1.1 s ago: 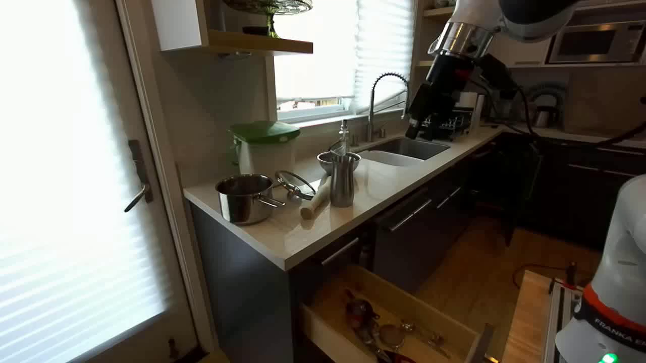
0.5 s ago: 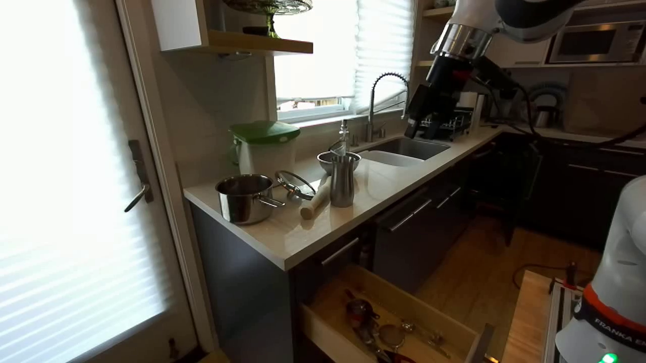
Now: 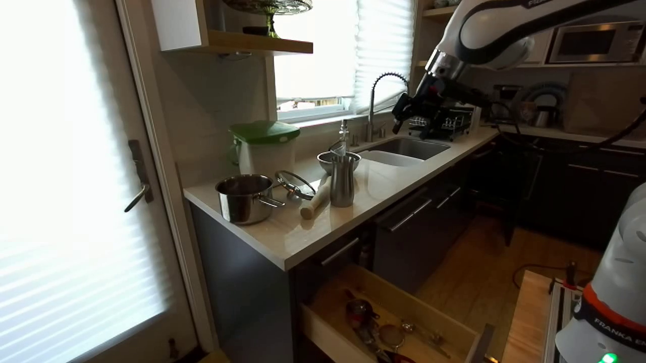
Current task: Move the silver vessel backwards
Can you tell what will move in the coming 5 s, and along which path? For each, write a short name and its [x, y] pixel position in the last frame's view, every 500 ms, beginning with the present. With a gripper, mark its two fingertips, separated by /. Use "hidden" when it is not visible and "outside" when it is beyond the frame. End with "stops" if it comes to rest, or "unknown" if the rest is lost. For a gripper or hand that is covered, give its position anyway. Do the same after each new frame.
silver metal pitcher: [342, 181] [342, 181] [342, 181] [342, 181] [342, 181] [341, 181] [339, 180] [347, 166] [338, 156] [329, 146] [321, 139]
gripper: [420, 139]/[396, 134] [407, 139]/[381, 131] [398, 147]/[372, 138] [373, 158]/[349, 148] [364, 163]/[341, 155] [356, 170]/[348, 167] [351, 169]/[350, 169] [361, 154]/[360, 154] [362, 143]/[361, 142] [348, 135]/[347, 134] [334, 132]/[333, 131]

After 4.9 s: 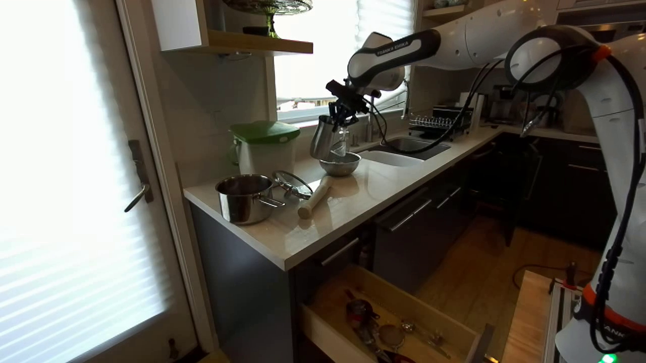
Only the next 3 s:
silver metal pitcher: [322, 138] [314, 146] [314, 155] [314, 163] stops
gripper: [335, 132]/[334, 131] [327, 138]/[326, 137] [326, 147]/[325, 146] [326, 154]/[325, 154] [328, 155]/[324, 153] [335, 149]/[320, 141] [342, 128]/[321, 119]

